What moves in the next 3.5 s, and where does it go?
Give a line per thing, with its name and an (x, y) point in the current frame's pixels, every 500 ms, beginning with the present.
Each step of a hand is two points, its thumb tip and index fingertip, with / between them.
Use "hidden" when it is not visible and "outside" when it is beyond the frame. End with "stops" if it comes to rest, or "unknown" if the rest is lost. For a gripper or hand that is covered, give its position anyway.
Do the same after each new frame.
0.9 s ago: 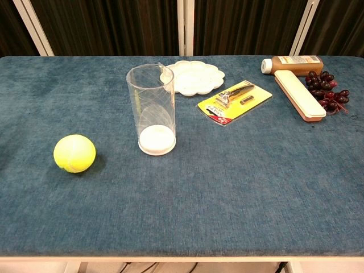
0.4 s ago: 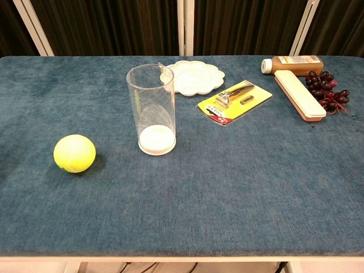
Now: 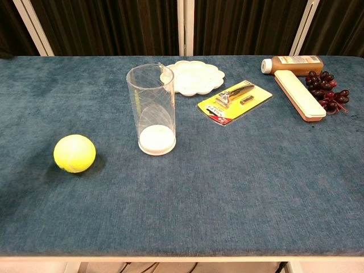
yellow tennis ball: (75, 154) (75, 154) (75, 154) (73, 145) (54, 58) (106, 44) (134, 49) (152, 106)
left robot hand: outside (49, 167)/(89, 100) (65, 172)/(94, 130) (69, 165)/(90, 131) (56, 84)/(72, 41) (107, 70)/(124, 29) (133, 74)/(150, 33) (139, 82)/(167, 13)

